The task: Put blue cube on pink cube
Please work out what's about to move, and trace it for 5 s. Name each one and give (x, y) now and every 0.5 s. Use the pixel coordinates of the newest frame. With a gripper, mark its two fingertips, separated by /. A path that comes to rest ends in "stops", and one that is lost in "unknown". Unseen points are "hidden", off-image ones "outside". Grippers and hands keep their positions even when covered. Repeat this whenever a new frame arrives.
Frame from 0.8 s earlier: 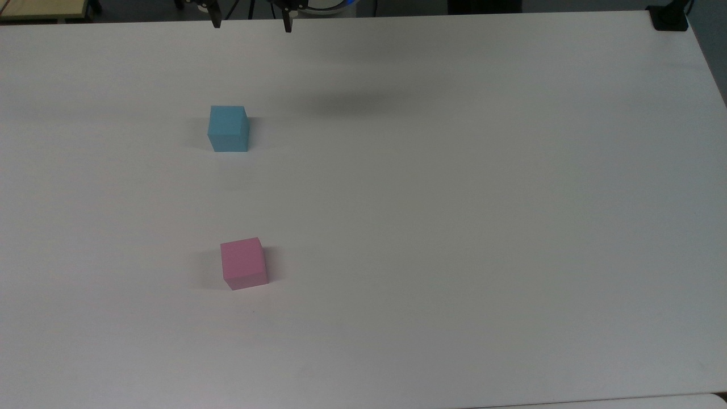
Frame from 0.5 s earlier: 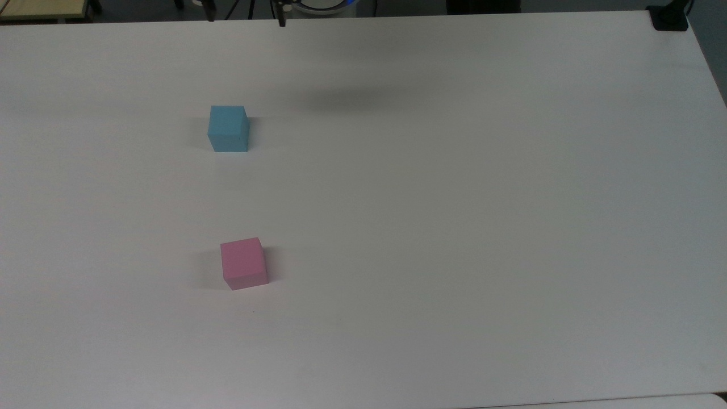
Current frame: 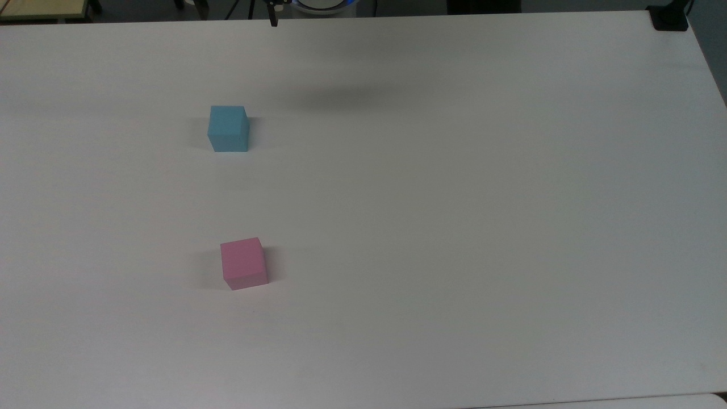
blue cube: (228, 128) (228, 128) (228, 128) (228, 128) (228, 128) (228, 128) (227, 130) (216, 103) (205, 106) (203, 166) (211, 214)
gripper: (207, 16)/(271, 21) (213, 42)/(274, 46) (201, 77)/(257, 80) (204, 100)/(255, 102) (201, 107)/(250, 110) (203, 123)/(251, 126) (214, 130)/(243, 131) (201, 99)/(233, 99) (189, 92)/(224, 91) (186, 167)/(222, 167) (188, 215)/(225, 216)

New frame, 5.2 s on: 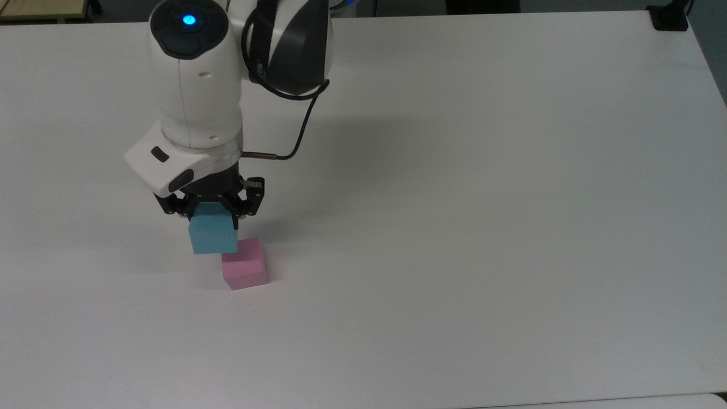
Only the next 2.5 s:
blue cube: (214, 225) (233, 246) stops
gripper: (195, 223)/(232, 224) (215, 245)/(251, 246) (219, 247)/(257, 248) (212, 244)/(270, 247) (178, 150)/(243, 161) (230, 30)/(293, 34)

